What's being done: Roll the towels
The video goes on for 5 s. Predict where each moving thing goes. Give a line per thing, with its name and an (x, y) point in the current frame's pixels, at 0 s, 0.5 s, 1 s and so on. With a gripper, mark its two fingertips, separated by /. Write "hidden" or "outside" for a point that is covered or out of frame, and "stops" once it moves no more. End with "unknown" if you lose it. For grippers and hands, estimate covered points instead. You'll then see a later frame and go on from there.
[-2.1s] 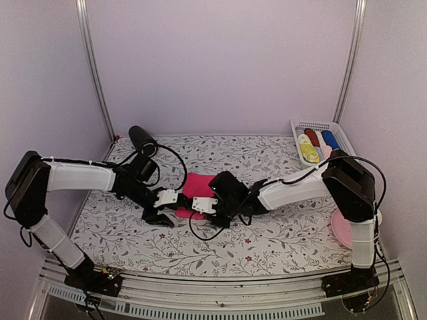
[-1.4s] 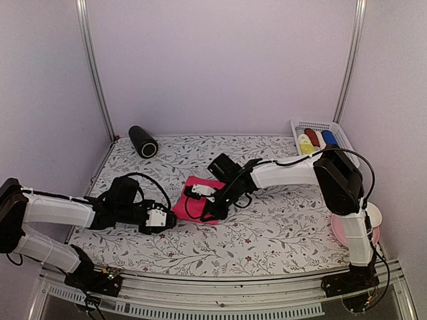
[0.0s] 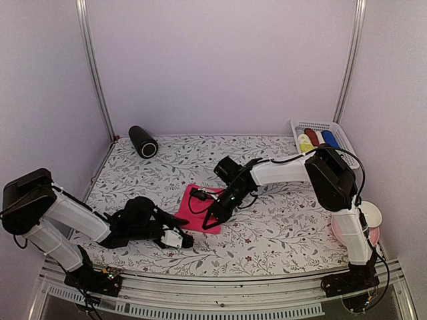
bright pink towel: (201, 209) (202, 208) (203, 208) (204, 207) (204, 205) (203, 205) (203, 205) (201, 205) (196, 207) (193, 212) (192, 216)
robot's left gripper: (188, 222)/(186, 234) (189, 222)/(189, 227) (192, 222)/(192, 224) (192, 221)/(192, 222) (194, 220)/(193, 221) (194, 220)/(193, 221) (193, 219)/(193, 220) (187, 204)/(184, 219) (166, 201)/(166, 220) (173, 215)/(170, 234) (180, 219)/(178, 234)
robot's right gripper: (204, 228)/(205, 227) (204, 229)/(205, 227) (206, 227)/(208, 222) (228, 224)/(232, 208) (212, 238)/(213, 216) (208, 231)/(208, 214) (208, 222)/(209, 214) (206, 221)/(206, 217) (199, 224)/(200, 219) (194, 226)/(195, 223) (194, 231)/(195, 229)

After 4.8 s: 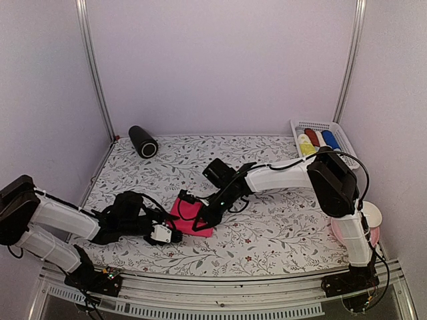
robot's left gripper: (179, 218)/(176, 235) (179, 224)/(178, 230) (180, 226)/(180, 229) (182, 223)/(182, 226) (183, 223)/(182, 225) (183, 222)/(182, 224) (183, 221)/(181, 225) (174, 198)/(170, 216) (163, 207)/(162, 228) (174, 213)/(171, 232) (177, 218)/(174, 233)
robot's right gripper: (194, 231)/(195, 228) (195, 231)/(196, 229) (195, 232)/(198, 227) (214, 228)/(218, 214) (206, 236)/(207, 217) (200, 235)/(200, 218) (200, 228)/(200, 219) (197, 226)/(198, 219) (191, 225)/(192, 219) (187, 228)/(189, 223) (188, 229)/(190, 225)

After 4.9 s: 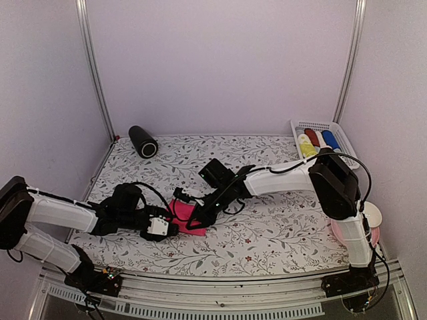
robot's left gripper: (176, 217)/(173, 234) (178, 220)/(176, 231) (180, 219)/(178, 226) (184, 214)/(182, 221) (185, 213)/(182, 219) (185, 213)/(183, 219) (186, 212)/(184, 217) (186, 211)/(184, 217) (186, 211)/(185, 216) (187, 208)/(185, 216) (186, 205)/(185, 214)
robot's right gripper: (188, 229)/(190, 225) (188, 229)/(190, 225) (189, 229)/(192, 223) (200, 207)/(208, 200) (201, 211)/(208, 206) (201, 211)/(210, 205) (202, 206)/(211, 201) (202, 209)/(209, 206) (202, 210)/(208, 208) (203, 210)/(207, 209) (203, 211)/(205, 211)

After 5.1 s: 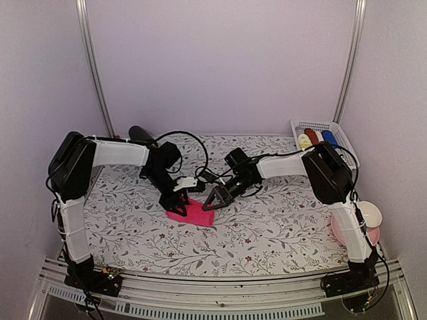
bright pink towel: (191, 213) (191, 213) (191, 212) (199, 203) (237, 158) (277, 130) (318, 131) (322, 138) (322, 144) (323, 148) (324, 148)
robot's left gripper: (186, 205)/(185, 214) (186, 205)/(185, 213) (185, 205)/(185, 213) (180, 179)/(179, 199) (163, 182)/(164, 203) (161, 185)/(163, 206) (162, 187)/(163, 207) stops
robot's right gripper: (203, 211)/(205, 211) (202, 211)/(204, 212) (202, 212)/(203, 212) (208, 210)/(209, 210) (238, 170)/(239, 170) (295, 125)/(296, 126) (330, 131)/(331, 132) (328, 146)/(329, 147) (329, 147)/(331, 150) (332, 150)/(339, 155) (329, 146)/(342, 150)

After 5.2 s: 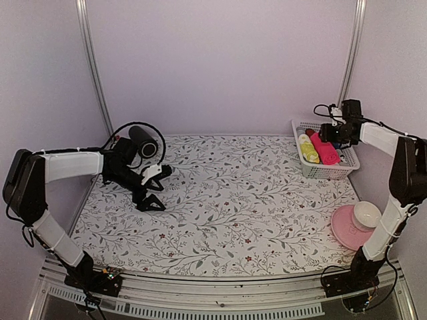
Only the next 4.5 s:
robot's left gripper: (162, 190)/(164, 209) (162, 190)/(164, 209) (162, 190)/(164, 209) (162, 190)/(165, 209) (162, 191)/(165, 209) (162, 191)/(165, 210) (162, 191)/(165, 210) (162, 191)/(165, 210) (162, 191)/(164, 209) (155, 178)/(161, 197)
robot's right gripper: (320, 134)/(332, 135) (315, 141)/(325, 142) (319, 143)/(330, 145) (319, 147)/(331, 147) (320, 149)/(331, 149) (324, 150)/(327, 150) (322, 149)/(324, 149) (316, 151)/(323, 150) (309, 146)/(329, 144) (325, 136)/(349, 137)

